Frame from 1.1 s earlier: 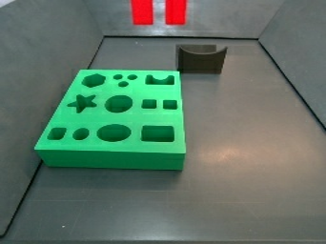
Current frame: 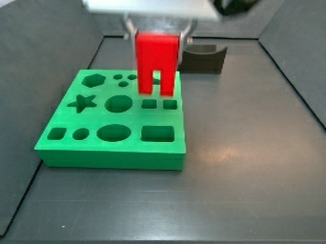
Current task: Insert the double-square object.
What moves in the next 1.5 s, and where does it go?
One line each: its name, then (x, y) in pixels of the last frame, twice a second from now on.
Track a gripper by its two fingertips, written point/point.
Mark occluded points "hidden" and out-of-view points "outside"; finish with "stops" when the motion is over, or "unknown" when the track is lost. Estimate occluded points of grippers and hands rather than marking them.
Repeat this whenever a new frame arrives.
red double-square peg: (157, 62) (155, 77) (164, 77) (165, 75)
robot gripper: (135, 61)/(179, 63) (132, 75)/(178, 75) (141, 75)/(186, 75) (143, 71)/(187, 73)

